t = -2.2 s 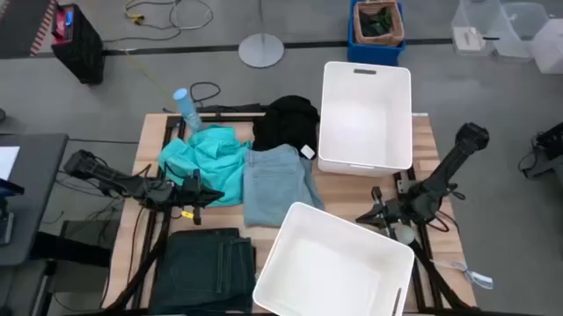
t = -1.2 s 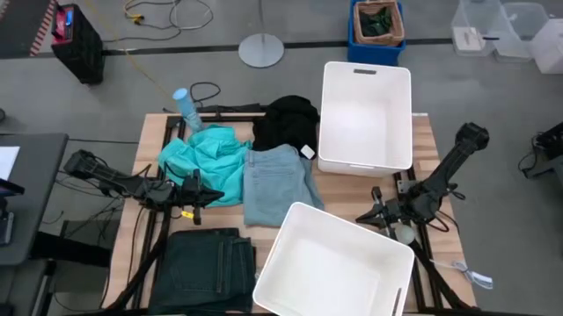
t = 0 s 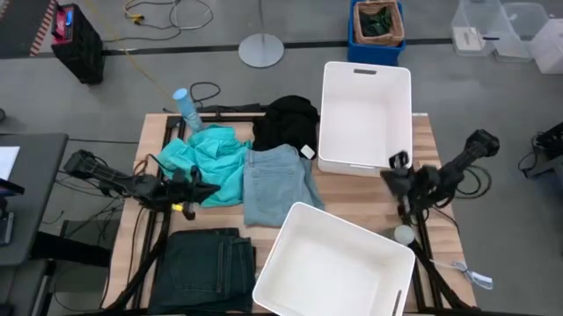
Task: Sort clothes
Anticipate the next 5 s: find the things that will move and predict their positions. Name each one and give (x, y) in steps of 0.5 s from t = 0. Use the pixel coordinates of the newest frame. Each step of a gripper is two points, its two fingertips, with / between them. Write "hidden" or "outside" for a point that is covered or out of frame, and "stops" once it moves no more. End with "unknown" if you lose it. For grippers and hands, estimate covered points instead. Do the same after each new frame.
robot's left gripper: (221, 186)/(221, 186) (211, 168)/(211, 168) (210, 168)/(210, 168) (196, 155)/(196, 155) (199, 151)/(199, 155) (205, 156)/(205, 160) stops
robot's right gripper: (381, 174)/(381, 172) (414, 115)/(413, 114) (380, 95)/(380, 94) (321, 79)/(322, 78) (267, 73)/(268, 72) (256, 99)/(257, 97) (246, 160)/(248, 156) (242, 189)/(246, 179) (250, 187)/(255, 176) (251, 188)/(257, 178) (253, 192)/(259, 183)

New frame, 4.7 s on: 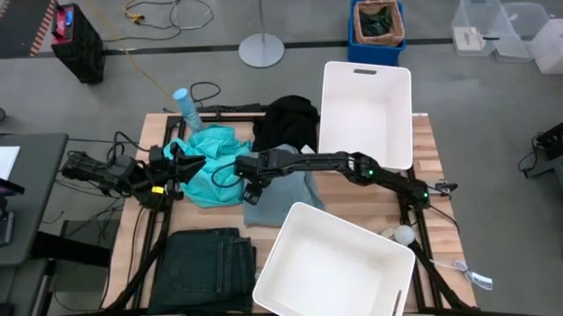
robot's right gripper: (253, 191)/(259, 181) (253, 192)/(259, 185) (256, 188)/(256, 188) (254, 178)/(254, 178) (251, 167)/(251, 167) (255, 161)/(255, 161) (255, 179)/(255, 178) (254, 182)/(254, 182) (256, 190)/(256, 190) (252, 191)/(255, 185) (241, 202)/(249, 191)

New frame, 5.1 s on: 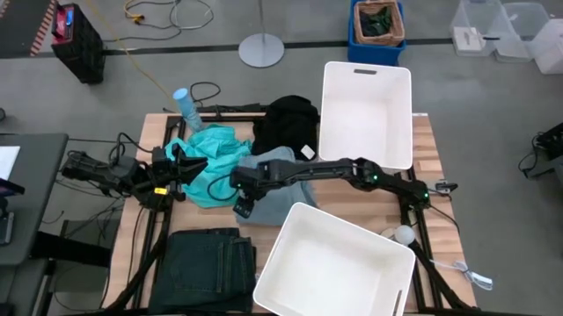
light blue jeans: (275, 187) (275, 187) (275, 187) (276, 187) (277, 188) (277, 189) (277, 189) (277, 189) (277, 189) (278, 182) (278, 168)
robot's right gripper: (240, 204)/(248, 192) (248, 210)/(256, 199) (249, 209)/(257, 199) (256, 205)/(258, 203) (254, 217)/(260, 205) (254, 219)/(260, 205) (255, 217)/(261, 205) (259, 212)/(260, 208) (258, 208)/(258, 208) (251, 186)/(251, 186) (255, 149)/(255, 149)

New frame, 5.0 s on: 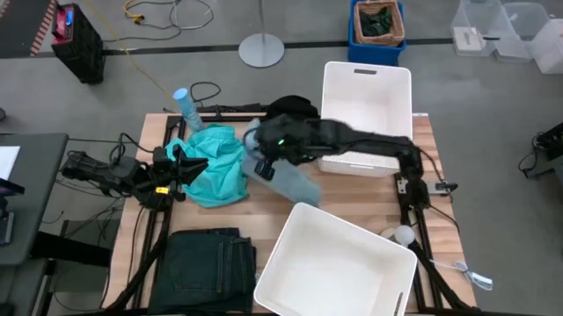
light blue jeans: (278, 167) (267, 146) (324, 114) (337, 117) (340, 123) (327, 123) (330, 127) (335, 141) (332, 146) (327, 148) (324, 148)
robot's right gripper: (255, 146)/(256, 146) (281, 94)/(281, 94) (354, 52)/(354, 52) (388, 37)/(388, 37) (389, 29)/(389, 29) (378, 23)/(379, 22) (390, 29)/(390, 29) (391, 66)/(391, 66) (381, 83)/(381, 83) (369, 93)/(377, 91) (359, 70)/(373, 66)

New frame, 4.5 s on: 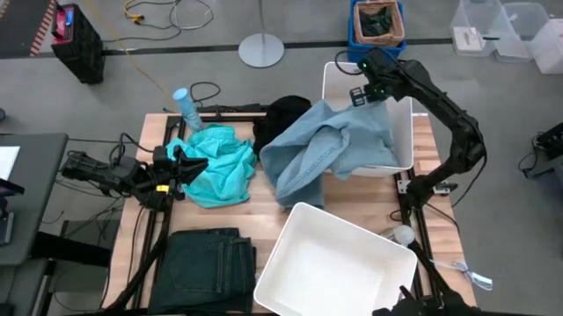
light blue jeans: (327, 147) (324, 148) (321, 149) (320, 149) (320, 149) (320, 150) (320, 148) (333, 136) (340, 137) (336, 146) (335, 147)
robot's right gripper: (370, 94)/(377, 92) (362, 70)/(376, 66) (319, 133)/(323, 117) (309, 184)/(305, 166) (306, 182)/(302, 167) (304, 171)/(304, 170) (326, 124)/(326, 123) (387, 72)/(387, 72) (403, 61)/(403, 61) (374, 97)/(375, 97) (369, 98)/(384, 90)

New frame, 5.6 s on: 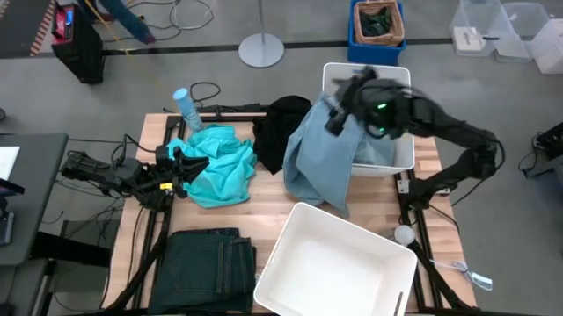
light blue jeans: (335, 147) (335, 147) (336, 147) (336, 146) (337, 140) (349, 136) stops
robot's right gripper: (320, 98)/(332, 80) (295, 147)/(296, 129) (295, 152)/(295, 136) (299, 141)/(299, 140) (331, 91)/(331, 91) (430, 50)/(430, 50) (375, 72)/(378, 69) (348, 89)/(365, 74) (333, 153)/(338, 134) (332, 166)/(335, 148) (333, 163)/(333, 158)

